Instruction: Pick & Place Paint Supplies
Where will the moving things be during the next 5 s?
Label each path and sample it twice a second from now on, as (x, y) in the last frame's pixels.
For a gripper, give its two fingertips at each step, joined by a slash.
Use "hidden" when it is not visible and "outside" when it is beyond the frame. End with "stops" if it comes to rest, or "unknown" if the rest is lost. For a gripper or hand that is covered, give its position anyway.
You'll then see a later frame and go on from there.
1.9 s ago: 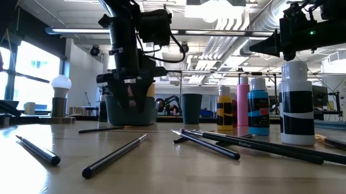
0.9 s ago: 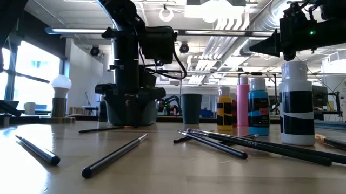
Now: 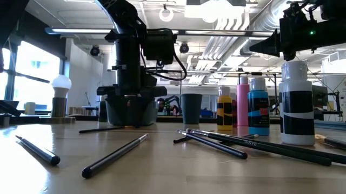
thin black paintbrush with orange bristles: (104, 129) (104, 129) (104, 129) (104, 129) (104, 129) (104, 129) (96, 128) (103, 121) (144, 88) (169, 68) (182, 60)
robot's left gripper: (126, 127)/(138, 129) (132, 126)/(145, 128) (132, 127)/(140, 128) (127, 127)/(135, 129) (125, 129)/(132, 130) (126, 129)/(130, 130) (127, 129)/(128, 130) (144, 118)/(144, 118) (176, 76)/(176, 76) (190, 51)/(190, 51) (197, 44)/(197, 44)

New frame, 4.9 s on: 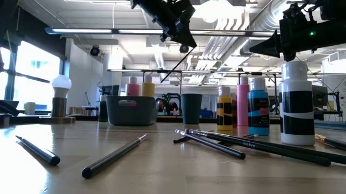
thin black paintbrush with orange bristles: (179, 64) (197, 44) (214, 24) (214, 25) (217, 30) (216, 32) (216, 32) (216, 31) (216, 31) (216, 32) (213, 34)
robot's left gripper: (195, 47)/(195, 47) (211, 15)/(211, 15) outside outside outside outside outside outside (228, 2)/(228, 0) (227, 6)/(228, 1) (221, 6)/(222, 0)
robot's right gripper: (250, 50)/(250, 50) (249, 42)/(249, 42) (243, 22)/(243, 22) (237, 15)/(235, 22) (220, 10)/(217, 19) (219, 9)/(218, 15) (219, 11)/(218, 13) stops

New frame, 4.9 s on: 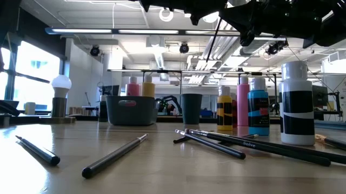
thin black paintbrush with orange bristles: (216, 32) (202, 41) (187, 50) (185, 60) (190, 69) (196, 79) (194, 85) (191, 91) hidden hidden (194, 106)
robot's left gripper: (226, 6)/(227, 0) (187, 0)/outside (140, 10)/(140, 7) (110, 23)/(110, 20) (108, 25)/(107, 22) (108, 22)/(108, 19) (108, 22)/(108, 19) (108, 22)/(108, 19) (108, 22)/(108, 19) (108, 22)/(107, 19) (107, 25)/(106, 21)
robot's right gripper: (218, 13)/(218, 14) (216, 15)/(215, 16) (189, 29)/(189, 30) (188, 45)/(188, 45) (196, 54)/(197, 54) (196, 63)/(197, 63) (192, 77)/(193, 77) (192, 78)/(192, 78) (192, 72)/(197, 73) (190, 21)/(194, 24) (203, 9)/(206, 12)

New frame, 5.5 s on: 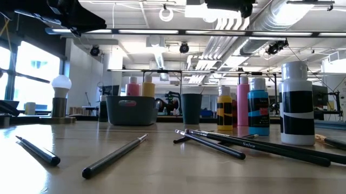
robot's left gripper: (107, 26)/(106, 23) (107, 26)/(106, 23) (107, 27)/(106, 23) (107, 27)/(106, 23) (105, 20)/(102, 15) (105, 21)/(99, 15) (106, 5)/outside (96, 27)/(85, 23) (81, 37)/(66, 34) (54, 72)/(31, 67) (46, 97)/(20, 94)
robot's right gripper: (206, 2)/(208, 7) (206, 7)/(207, 11) (205, 11)/(207, 13) (208, 18)/(209, 23) (199, 26)/(199, 30) (194, 27)/(194, 31) (193, 26)/(194, 30) (193, 25)/(194, 30) (193, 25)/(194, 31) stops

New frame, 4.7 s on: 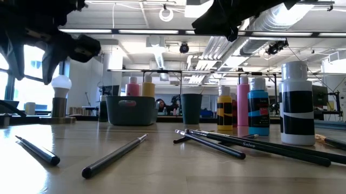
black fine-tipped paintbrush: (39, 150) (39, 150) (39, 150) (39, 150) (39, 150) (39, 150) (39, 150) (49, 147) (46, 140) (73, 110) (110, 74)
robot's left gripper: (47, 84)/(23, 80) (46, 103)/(21, 100) (49, 105)/(25, 103) (30, 122)/outside (31, 133)/(2, 135) (32, 133)/(3, 135) (29, 146)/outside (16, 149)/(14, 149) (15, 141)/(15, 141) (47, 96)/(47, 96) (78, 69)/(78, 69)
robot's right gripper: (193, 27)/(195, 32) (194, 29)/(196, 34) (194, 29)/(196, 35) (194, 29)/(196, 35) (194, 29)/(196, 35) (194, 30)/(196, 35) (194, 30)/(196, 35) (194, 30)/(196, 35) (194, 29)/(196, 35) (194, 26)/(195, 31) outside

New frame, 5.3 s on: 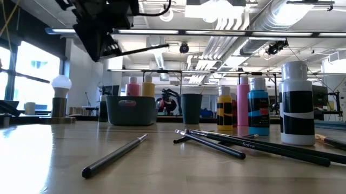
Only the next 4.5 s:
black fine-tipped paintbrush: (131, 52) (148, 47) (149, 45) (150, 42) (151, 41) (152, 45) (153, 46) (153, 46) (155, 47) (158, 47)
robot's left gripper: (97, 60)/(97, 60) (117, 51)/(117, 51) (121, 48)/(121, 48) (128, 47)/(128, 47) (137, 41)/(137, 41) (140, 46)/(140, 46) (143, 47)/(143, 47) (143, 46)/(143, 46) (145, 46)/(145, 44) (144, 44)/(146, 29)
robot's right gripper: outside (187, 7)/(188, 5) (170, 38)/(172, 30) (162, 33)/(166, 25) (167, 42)/(170, 32) (169, 49)/(171, 40) (169, 51)/(169, 45) (170, 51)/(170, 50) stops

